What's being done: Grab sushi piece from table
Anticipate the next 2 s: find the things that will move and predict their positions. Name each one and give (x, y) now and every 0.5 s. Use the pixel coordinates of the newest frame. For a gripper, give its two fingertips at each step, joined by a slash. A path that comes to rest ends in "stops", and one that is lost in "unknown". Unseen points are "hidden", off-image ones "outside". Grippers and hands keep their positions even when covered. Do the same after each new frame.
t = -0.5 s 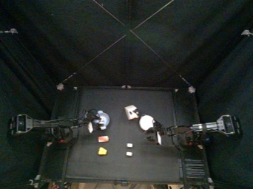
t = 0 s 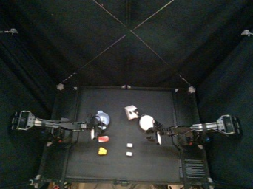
robot's left gripper: (109, 129)/(108, 137) (116, 138)/(114, 147) (126, 145)/(124, 154) (130, 144)/(128, 153) (130, 141)/(128, 149)

